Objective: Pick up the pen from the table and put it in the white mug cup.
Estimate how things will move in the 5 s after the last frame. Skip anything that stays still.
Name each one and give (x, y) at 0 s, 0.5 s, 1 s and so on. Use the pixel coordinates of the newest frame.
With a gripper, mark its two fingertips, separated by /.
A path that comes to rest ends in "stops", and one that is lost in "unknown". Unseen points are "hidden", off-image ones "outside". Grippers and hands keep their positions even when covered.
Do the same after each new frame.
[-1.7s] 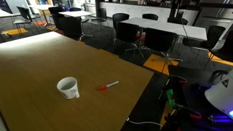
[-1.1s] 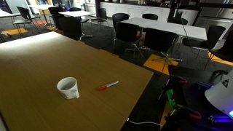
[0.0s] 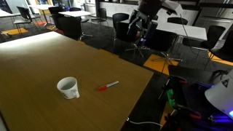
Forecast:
gray marker pen with red cap: (108, 86) (108, 86) (108, 86) (108, 86) (108, 86) (108, 86) (108, 86) (108, 86) (108, 85) (108, 82) (105, 74)
gripper: (128, 35)/(137, 45) (121, 52)/(130, 62) (119, 56)/(128, 66) (116, 66)/(126, 76) (111, 72)/(122, 80) (107, 74)/(116, 82) (105, 77)/(113, 85) (106, 81)/(112, 87) (108, 84)/(110, 86) (108, 81)/(110, 83) (105, 73)/(107, 74)

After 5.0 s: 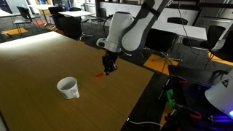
gray marker pen with red cap: (105, 74) (104, 69) (108, 63) (113, 58) (109, 59) (107, 60) (103, 58) (93, 49) (95, 50) (100, 56) (100, 58)
gripper: (105, 73)/(107, 74) (103, 69)/(105, 70) (106, 63)/(108, 64) (112, 57)/(114, 58) (107, 58)/(110, 59) (106, 60)/(109, 61) (101, 60)/(104, 61) (89, 49)/(93, 50) (93, 51)/(97, 53) (98, 58)/(102, 59) (97, 59)/(101, 61)

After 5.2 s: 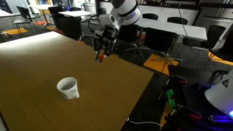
gray marker pen with red cap: (99, 59) (96, 58) (90, 58) (85, 58) (77, 61) (69, 66) (66, 70) (67, 73) (67, 76) (68, 80) (71, 84)
gripper: (96, 60)/(100, 62) (91, 59)/(95, 61) (86, 59)/(90, 61) (83, 60)/(87, 62) (74, 66)/(77, 68) (67, 69)/(70, 72) (65, 72)/(68, 74) (66, 75)/(69, 77) (65, 75)/(68, 77) (61, 73)/(71, 79) (59, 67)/(73, 76)

